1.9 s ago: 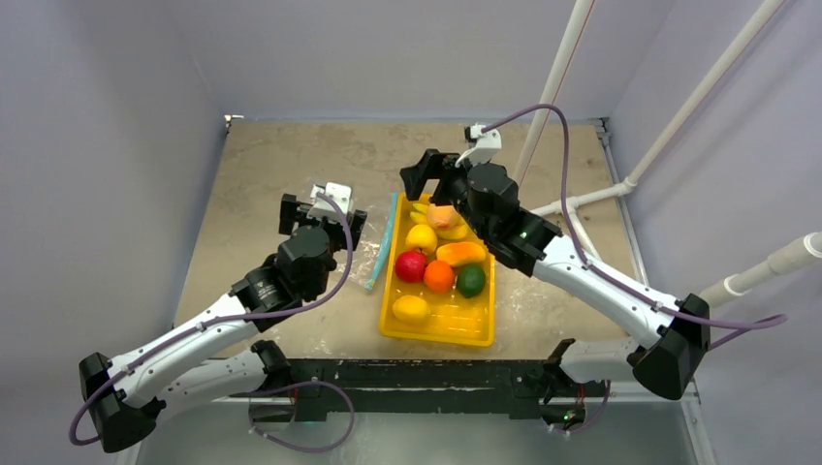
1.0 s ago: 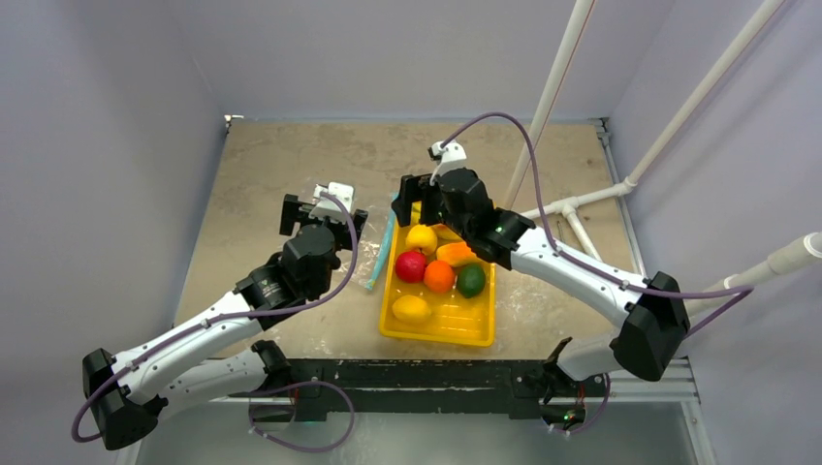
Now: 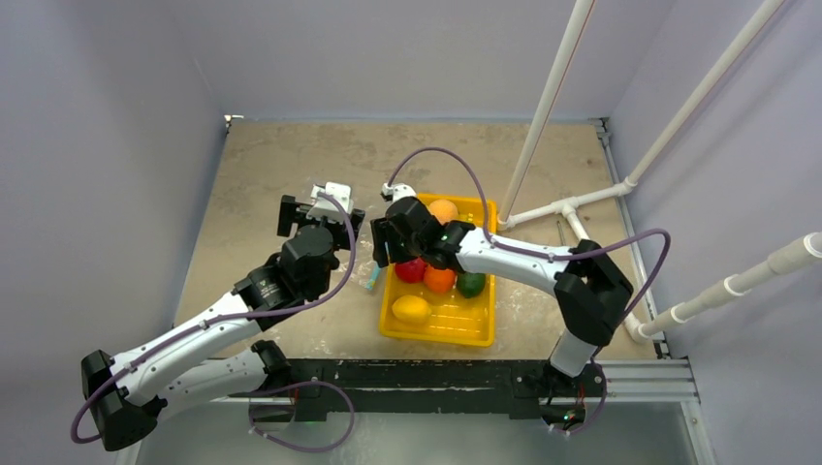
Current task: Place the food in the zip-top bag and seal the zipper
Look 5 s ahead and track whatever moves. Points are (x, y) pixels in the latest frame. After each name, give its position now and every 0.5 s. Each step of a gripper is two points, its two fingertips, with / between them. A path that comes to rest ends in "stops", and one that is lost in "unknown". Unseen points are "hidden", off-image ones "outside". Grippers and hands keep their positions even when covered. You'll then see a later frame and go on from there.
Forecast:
yellow plastic tray: (439, 270) (439, 270) (441, 268) (451, 259) (460, 251) (466, 245) stops
red apple: (411, 266) (409, 270) (410, 275) (420, 267) (429, 259) (437, 254) stops
peach: (442, 213) (442, 213) (443, 212) (447, 205) (452, 198) (455, 194) hidden hidden hidden (443, 191) (443, 191)
yellow lemon: (411, 308) (411, 308) (414, 307) (428, 300) (442, 293) (450, 289) stops
orange: (439, 276) (441, 279) (444, 278) (453, 274) (462, 270) (468, 266) stops
dark green avocado: (470, 280) (470, 280) (470, 280) hidden hidden hidden (493, 249) stops
robot's right gripper: (375, 254)/(397, 248) (380, 253)/(397, 250) (389, 253)/(393, 253) (394, 252)/(394, 252) (411, 249)/(411, 249) (418, 240)/(418, 240) (416, 232)/(427, 232) (401, 207)/(417, 207) (376, 211)/(392, 210) (366, 224)/(385, 223) (361, 229)/(380, 229)

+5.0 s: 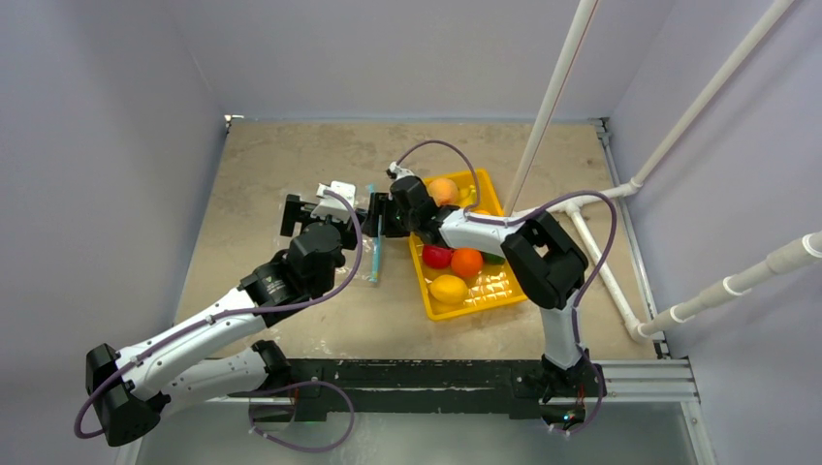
clear zip-top bag with blue zipper: (329, 235) (323, 235) (320, 234) (334, 224) (340, 221) (344, 220) (352, 212) (357, 213) stops
robot's left gripper: (301, 204)/(343, 212) (302, 204)/(344, 212) (302, 204)/(344, 212) (301, 198)/(346, 206) (309, 194)/(355, 203) (314, 217)/(356, 226) (321, 227)/(360, 236) (334, 223)/(366, 230) (349, 222)/(356, 223) (352, 221)/(352, 221) (348, 222)/(348, 222)
robot's right gripper: (360, 230)/(379, 229) (355, 233)/(368, 232) (361, 239)/(361, 239) (360, 214)/(360, 214) (360, 220)/(360, 220) (357, 209)/(357, 209) (357, 209)/(357, 209) (357, 211)/(357, 211) (357, 212)/(357, 212) (357, 212)/(361, 211) (369, 200)/(385, 197)

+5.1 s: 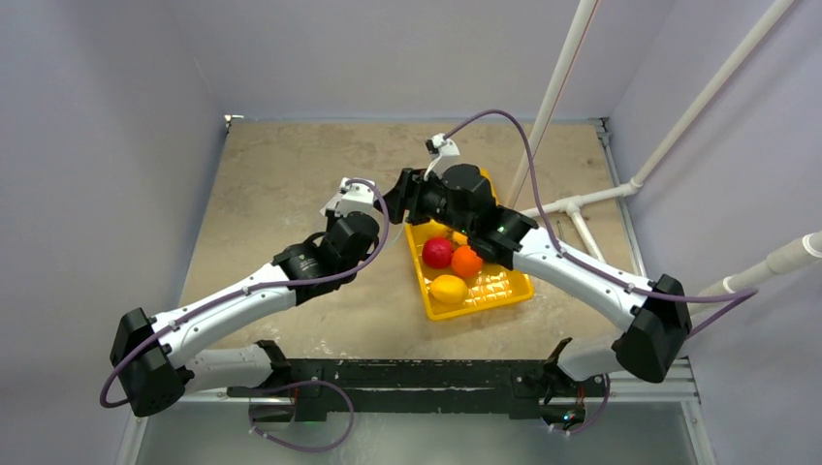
clear zip-top bag with blue zipper: (361, 216) (362, 220) (362, 220) (362, 220) (363, 219) (365, 219) (365, 220) (363, 220) (356, 221) (337, 224) (327, 228)
robot's left gripper: (348, 222)/(348, 222) (349, 221)/(349, 221) (349, 221)/(349, 221) (350, 221)/(350, 221) (347, 222)/(350, 223) (348, 218)/(355, 219) (352, 213)/(355, 214) (348, 207)/(351, 208) (344, 209)/(344, 209) (318, 215)/(318, 215) (318, 228)/(318, 228)
robot's right gripper: (376, 202)/(395, 199) (392, 237)/(412, 237) (380, 240)/(400, 242) (381, 242)/(389, 243) (386, 239)/(386, 239) (384, 240)/(384, 240) (386, 241)/(386, 241) (391, 243)/(391, 243) (388, 245)/(388, 245) (375, 253)/(375, 253) (369, 243)/(369, 243)

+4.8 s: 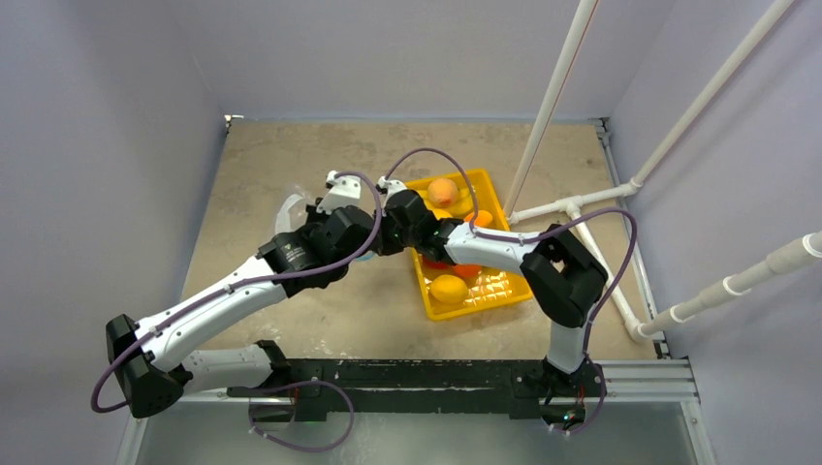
red apple: (438, 253) (438, 253) (438, 253) (438, 253) (438, 253) (437, 253) (439, 251) (433, 218) (394, 217) (360, 233) (344, 252)
orange: (466, 262) (466, 262) (466, 262) (466, 262) (466, 262) (474, 269) (494, 282) (501, 284) stops
robot's right gripper: (368, 245)/(368, 245) (366, 241)/(370, 240) (369, 229)/(383, 226) (403, 230)/(428, 228) (420, 231)/(452, 233) (422, 250)/(454, 251) (426, 249)/(450, 250) (418, 218)/(442, 220) (382, 219)/(403, 215) (348, 239)/(368, 233) (333, 246)/(355, 240)

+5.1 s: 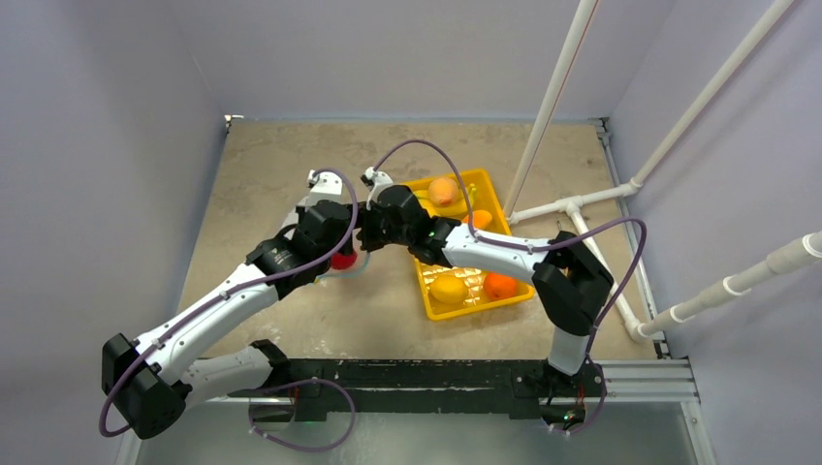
peach: (443, 191) (443, 191) hidden hidden hidden hidden hidden hidden (389, 201) (365, 232) (349, 247)
robot's right gripper: (328, 244)/(355, 236) (332, 237)/(361, 230) (366, 222)/(400, 219) (411, 196)/(447, 197) (428, 186)/(463, 187) (429, 190)/(463, 190) (431, 189)/(457, 189) (418, 166)/(446, 165) (379, 208)/(404, 197) (358, 243)/(378, 225) (339, 256)/(357, 239)

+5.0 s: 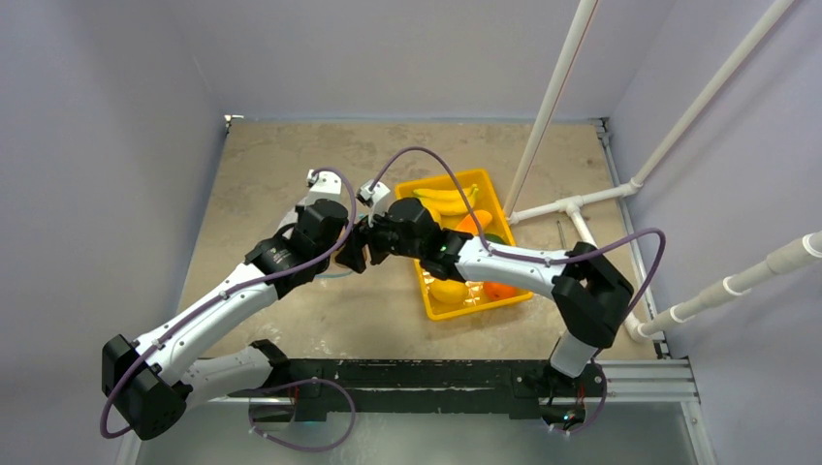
peach: (348, 248) (339, 252) (329, 257) hidden hidden hidden hidden hidden hidden hidden hidden
round yellow pear: (425, 221) (425, 221) (425, 221) hidden hidden (425, 221) (425, 221) (430, 219) (431, 207) (398, 216) (367, 233)
robot's right gripper: (337, 257)/(356, 240) (334, 257)/(358, 239) (338, 254)/(364, 236) (363, 240)/(395, 226) (394, 228)/(429, 222) (411, 213)/(445, 213) (416, 213)/(450, 213) (421, 214)/(448, 215) (420, 206)/(445, 206) (391, 201)/(416, 198) (351, 227)/(374, 219)

